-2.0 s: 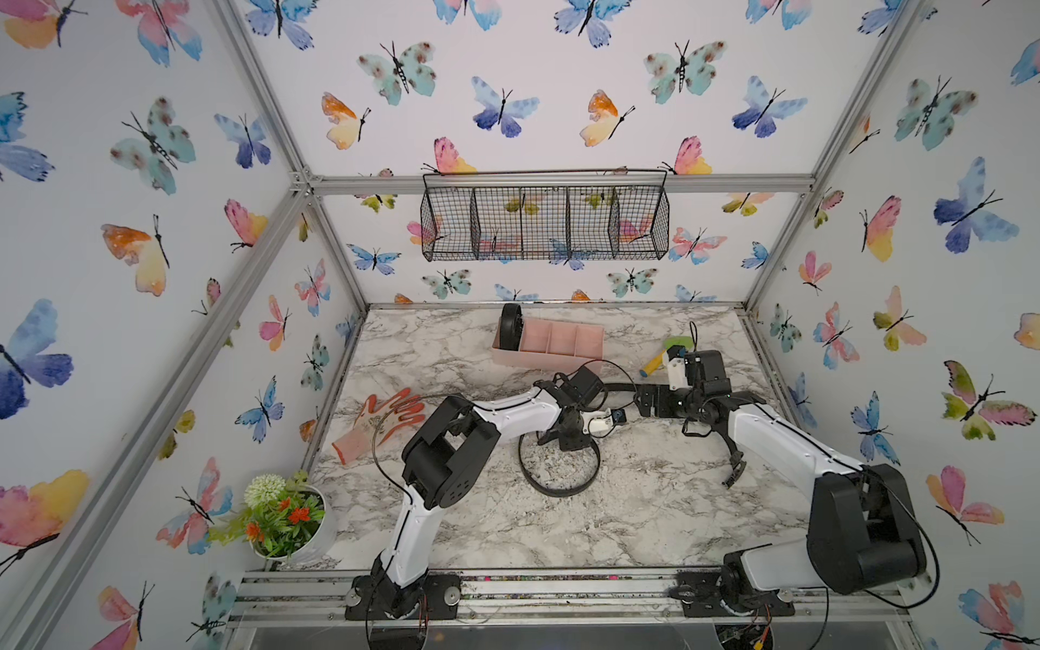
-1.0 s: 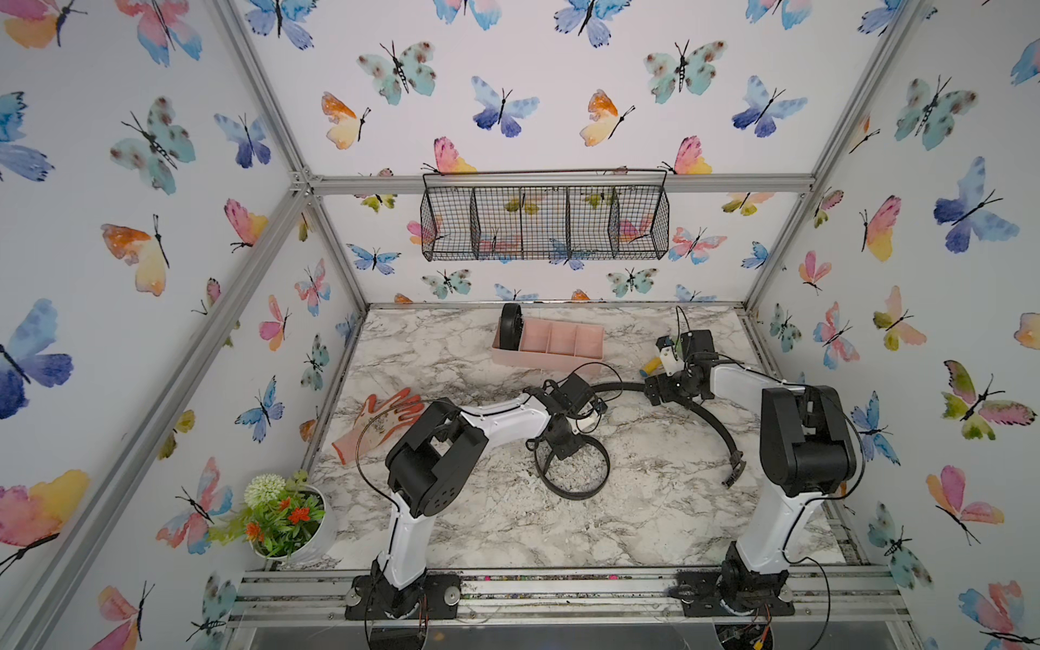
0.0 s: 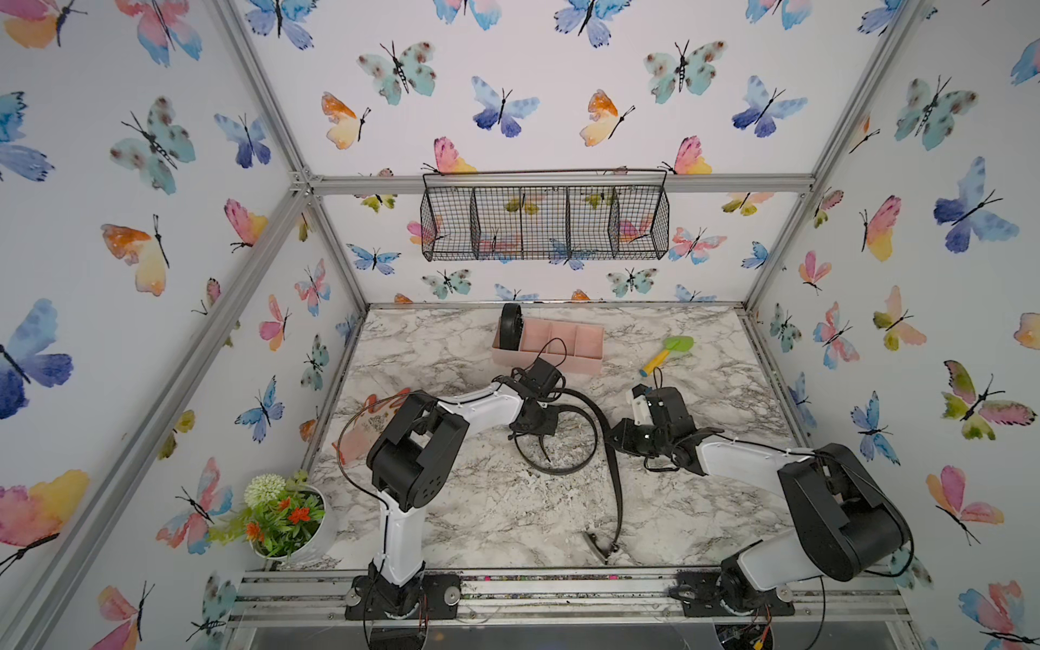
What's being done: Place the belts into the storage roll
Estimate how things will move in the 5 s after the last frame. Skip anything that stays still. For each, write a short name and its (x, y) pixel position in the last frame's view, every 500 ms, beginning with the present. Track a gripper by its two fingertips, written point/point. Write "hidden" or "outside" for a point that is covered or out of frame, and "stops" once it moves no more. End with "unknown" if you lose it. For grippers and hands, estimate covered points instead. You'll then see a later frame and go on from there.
robot's left gripper: (542, 427)/(544, 427) (542, 427)/(543, 427) (539, 431)/(541, 431) (545, 431)/(547, 430) (548, 433)/(550, 432) (551, 433)/(553, 433) (551, 433)/(553, 433) (544, 439)/(560, 435) (504, 425)/(539, 409) (513, 459)/(547, 457) (548, 496)/(584, 521)
robot's right gripper: (604, 433)/(607, 434) (591, 434)/(598, 437) (582, 417)/(597, 411) (558, 448)/(566, 436) (557, 456)/(565, 446) (557, 456)/(563, 449) (559, 452)/(560, 450) (558, 447)/(558, 446) (558, 448)/(559, 447) (559, 439)/(559, 438) (565, 431)/(566, 431)

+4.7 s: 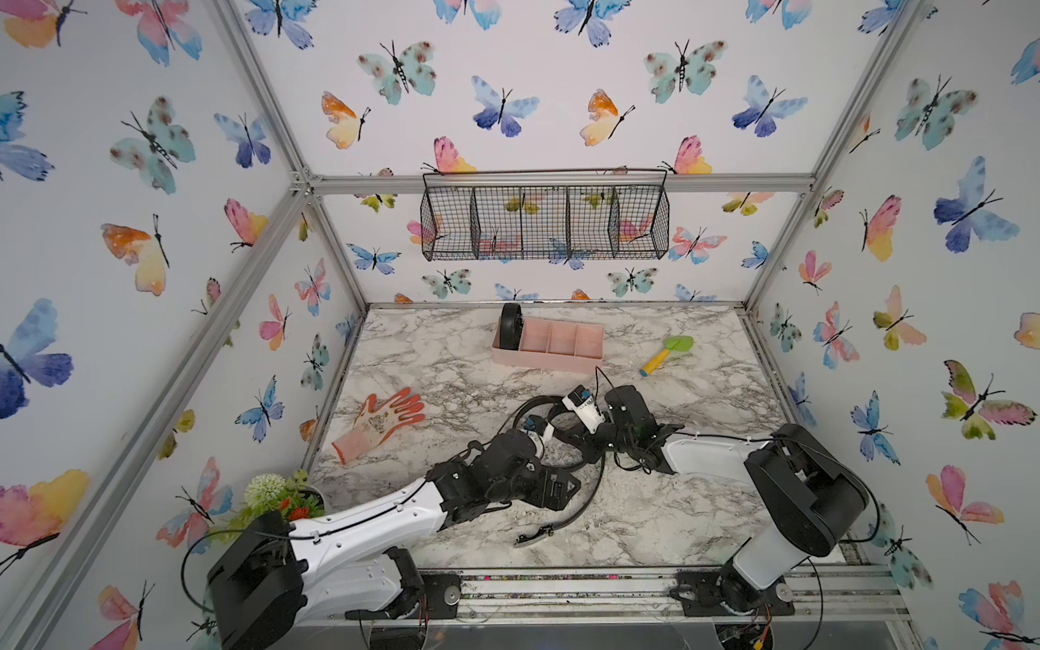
black leather belt: (557, 455) (557, 455) (554, 452) (547, 443) (539, 434) (538, 447) (536, 455) (536, 455) (536, 455) (533, 459) (534, 474)
robot's left gripper: (539, 471)/(576, 483) (556, 499)/(590, 526) (559, 504)/(566, 511) (502, 489)/(507, 491) (480, 468)/(487, 469) (478, 423)/(493, 422) (466, 417)/(506, 409) (479, 486)/(517, 466) (495, 480)/(506, 473) (488, 440)/(491, 439) (510, 437)/(511, 437)
robot's right gripper: (562, 433)/(563, 433) (566, 432)/(566, 431) (567, 432)/(568, 431) (570, 432)/(571, 431) (569, 434)/(570, 433) (552, 463)/(552, 463) (551, 464)/(552, 463) (551, 463)/(552, 463) (554, 467)/(554, 467) (537, 499)/(537, 498) (526, 508)/(526, 507)

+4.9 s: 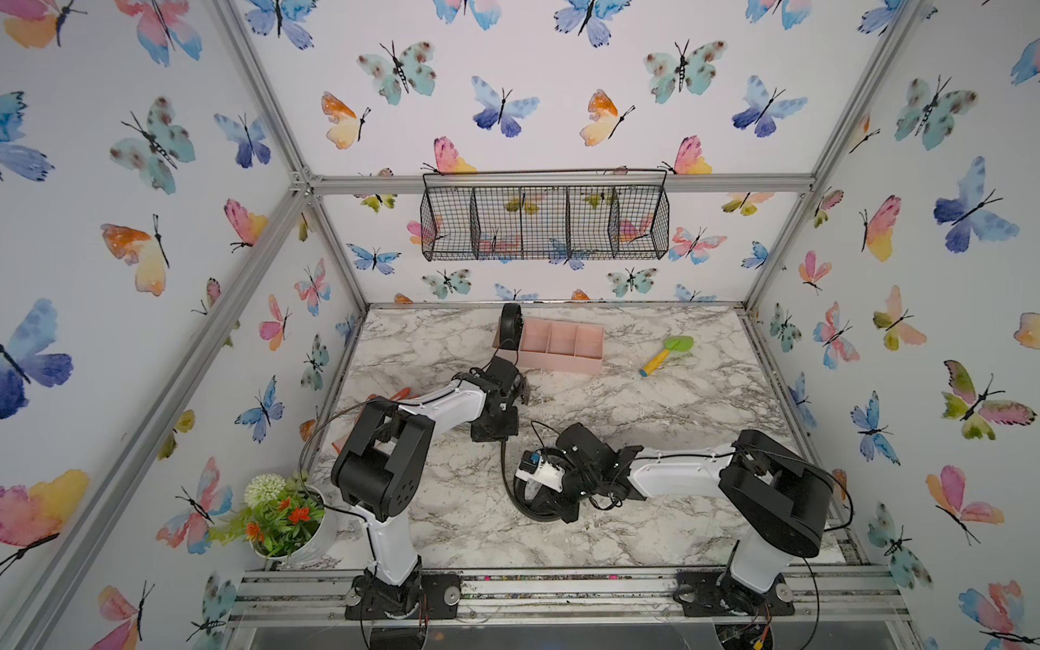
black leather belt: (531, 473) (543, 473) (544, 457) (553, 457) stops
robot's left gripper: (504, 437)/(506, 437) (544, 434)/(546, 434) (570, 406)/(571, 407) (600, 422)/(602, 422) (608, 422)/(610, 423) (593, 419)/(602, 422) (503, 384)/(542, 385) (474, 457)/(514, 453) (486, 465)/(520, 460) (494, 467)/(514, 465) (502, 465)/(504, 465)
robot's right gripper: (529, 508)/(529, 506) (520, 511)/(520, 510) (500, 485)/(500, 483) (506, 493)/(506, 492) (521, 496)/(521, 495) stops

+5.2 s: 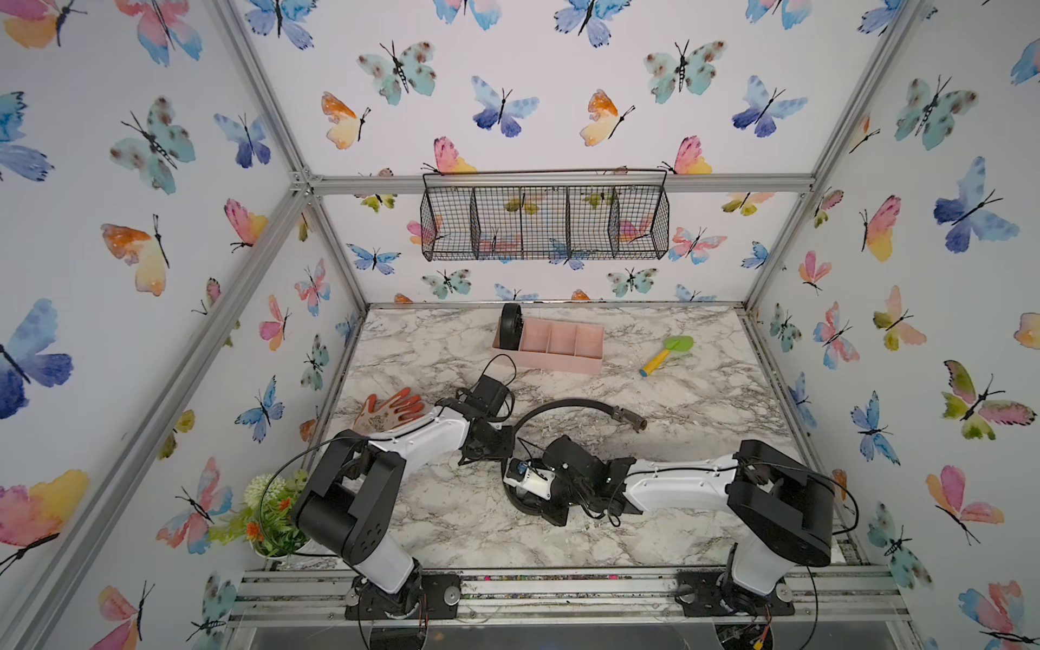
black leather belt: (556, 455) (557, 455) (560, 449) (568, 446) (570, 446) (577, 456) (583, 466) stops
robot's left gripper: (504, 453)/(506, 453) (526, 434)/(528, 434) (539, 418)/(541, 418) (548, 418)/(549, 418) (551, 419)/(553, 420) (585, 440)/(586, 441) (578, 451)/(579, 452) (533, 422)/(563, 429) (458, 440)/(493, 424) (482, 485)/(507, 465) (497, 498)/(518, 484)

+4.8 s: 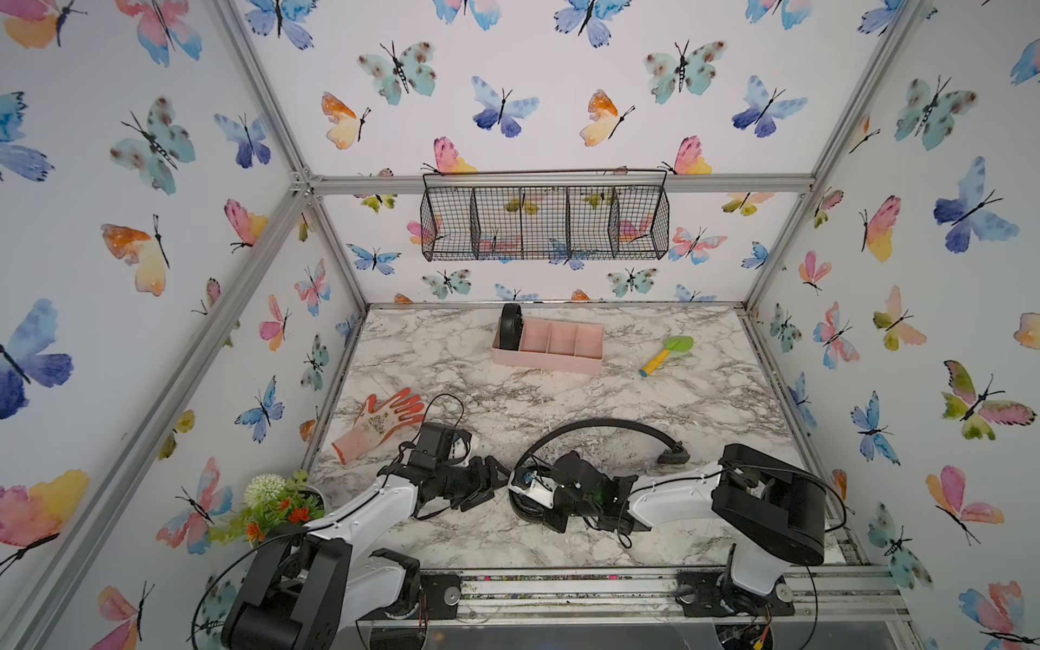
black leather belt: (575, 465) (575, 465) (577, 464) (577, 463) (575, 462) (570, 456) (566, 449) (565, 446) (563, 444) (562, 447) (561, 460)
robot's left gripper: (494, 494)/(515, 479) (504, 493)/(524, 482) (514, 488)/(527, 484) (521, 489)/(528, 488) (516, 488)/(522, 487) (507, 478)/(512, 478) (504, 464)/(509, 465) (504, 464)/(509, 465) (505, 461)/(509, 463) (520, 437)/(525, 438) (522, 438)/(526, 439)
robot's right gripper: (520, 502)/(520, 501) (520, 502)/(520, 501) (522, 503)/(522, 502) (522, 503)/(522, 502) (521, 502)/(534, 475) (563, 432)/(590, 413) (591, 429)/(622, 412) (598, 419)/(630, 399) (618, 414)/(627, 410) (585, 479)/(589, 477) (567, 441)/(592, 430)

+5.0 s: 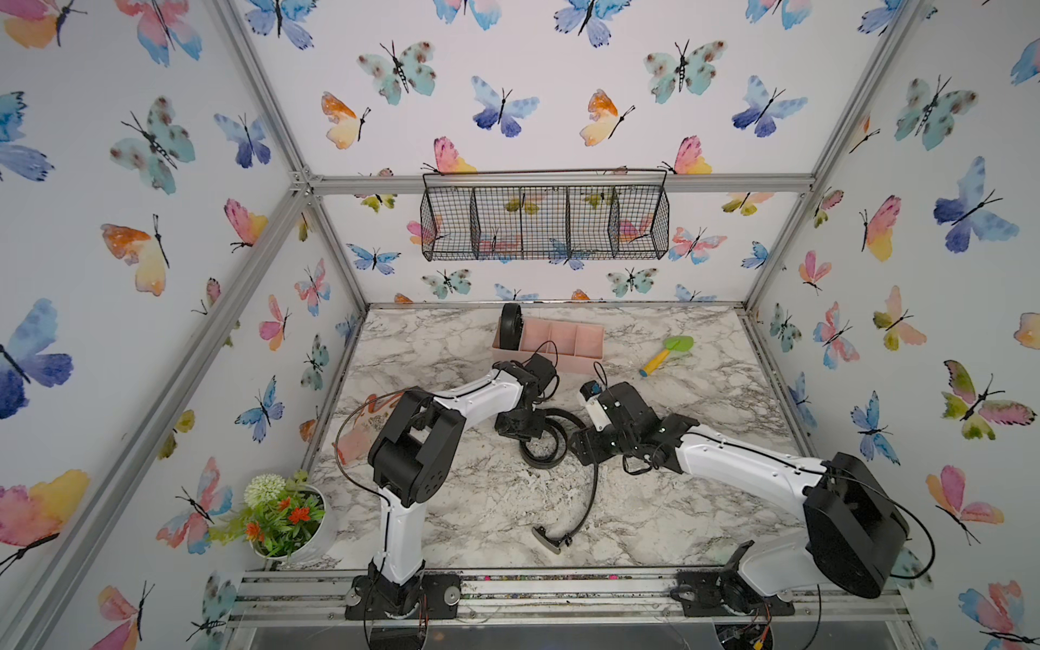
robot's right gripper: (567, 441)/(592, 430) (578, 424)/(594, 414) (583, 438)/(589, 436) (592, 448)/(593, 447) (604, 434)/(605, 434) (610, 432)/(611, 432) (622, 428)/(623, 428) (609, 459)/(610, 459) (565, 468)/(582, 466) (562, 421)/(589, 411) (560, 434)/(577, 431)

